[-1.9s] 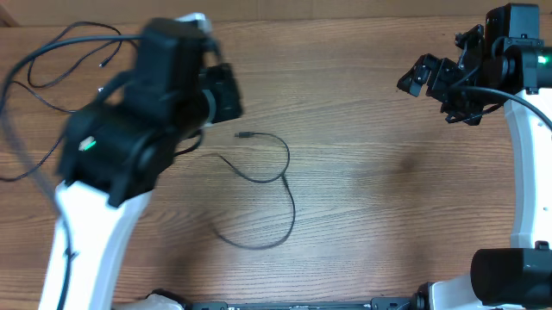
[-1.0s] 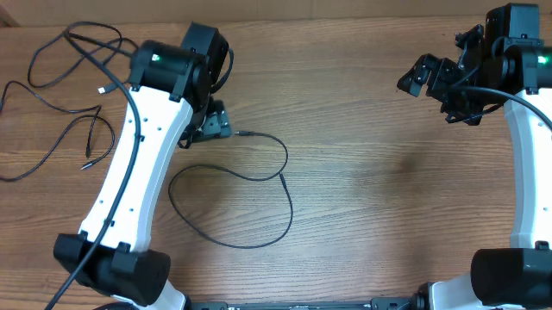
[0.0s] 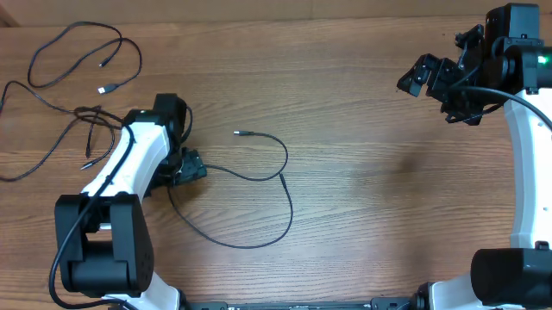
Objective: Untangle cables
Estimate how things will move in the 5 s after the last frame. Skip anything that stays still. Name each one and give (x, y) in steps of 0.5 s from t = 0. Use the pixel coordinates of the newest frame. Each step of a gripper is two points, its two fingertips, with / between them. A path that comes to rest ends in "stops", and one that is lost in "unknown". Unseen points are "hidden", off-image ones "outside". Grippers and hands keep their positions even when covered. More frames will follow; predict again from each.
short black USB cable: (238, 190) (238, 190) (241, 189) (214, 160) (200, 142) (185, 160) (154, 187) (128, 195) (102, 197) (82, 198) (68, 196)
robot's left gripper: (152, 194)/(192, 180) (164, 198)/(190, 187) (181, 203)/(181, 203) (161, 130)/(161, 130) (186, 88)/(186, 88) (180, 135)/(181, 135) (100, 159)/(101, 159) (100, 154)/(100, 154) (34, 174)/(34, 174) outside outside

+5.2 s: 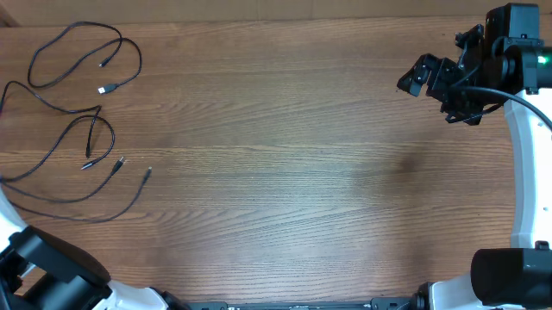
short black USB cable: (63, 195) (57, 195) (56, 195) (56, 195) (56, 195) (56, 195) (56, 195) (56, 195) (56, 195) (56, 195) (52, 202)
robot's left gripper: outside outside outside outside outside outside outside outside outside outside/(4, 205) outside

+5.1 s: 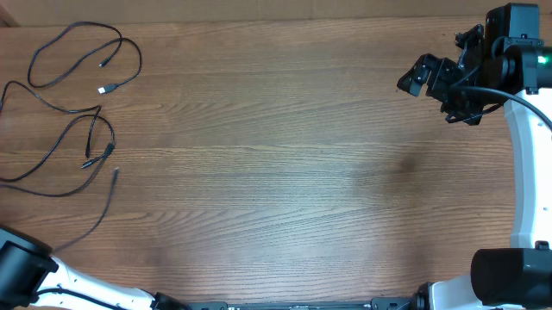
robot's left gripper: outside outside outside (75, 154)/(75, 154) (103, 157)/(103, 157) (87, 160)/(87, 160) (92, 171)/(92, 171) (100, 181)/(101, 181) (87, 206)/(87, 206) (77, 213)/(77, 213) (65, 177)/(65, 177)

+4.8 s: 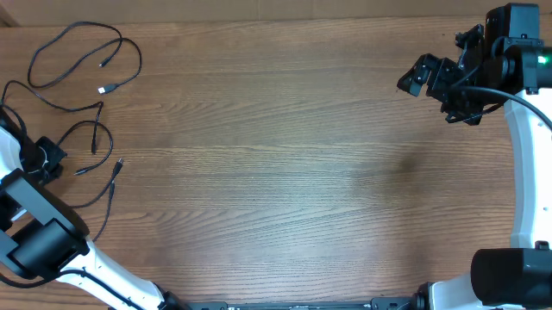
short black USB cable: (54, 213) (54, 213) (54, 214) (52, 220) (49, 229) stops
robot's left gripper: (61, 176)/(61, 175) (73, 190)/(73, 190) (75, 197)/(75, 197) (60, 228)/(60, 228) (48, 225)/(48, 225) (29, 190)/(29, 190) (28, 190)/(29, 190) (21, 212)/(21, 212) (20, 220)/(20, 220) (18, 149)/(40, 113) (109, 137)/(127, 108)

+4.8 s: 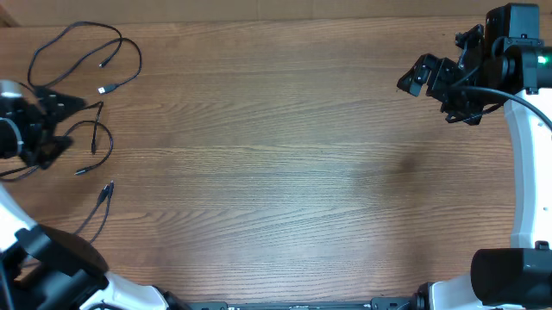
robot's left gripper: (80, 138)/(93, 102) (112, 145)/(147, 128) (148, 200)/(192, 197) (213, 239)/(247, 252) (206, 236)/(243, 246) (218, 185)/(253, 211) (204, 186)/(243, 213) (192, 178)/(234, 199) (165, 178)/(211, 187) (156, 179)/(203, 184) (150, 182)/(196, 181)

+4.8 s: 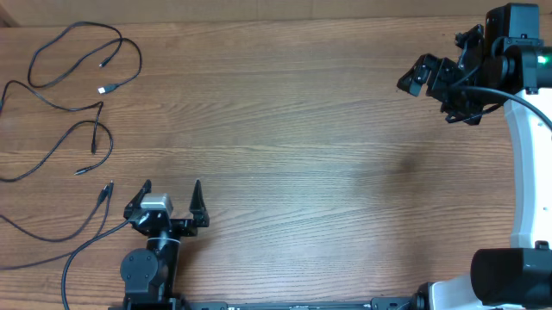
robot's right gripper: (401, 86)/(441, 106) (401, 86)/(441, 106) (401, 86)/(441, 106) (401, 86)/(441, 106) (408, 78)/(452, 93) (411, 80)/(461, 81) (404, 123)/(454, 112) (402, 158)/(455, 144) (405, 171)/(459, 157) stops

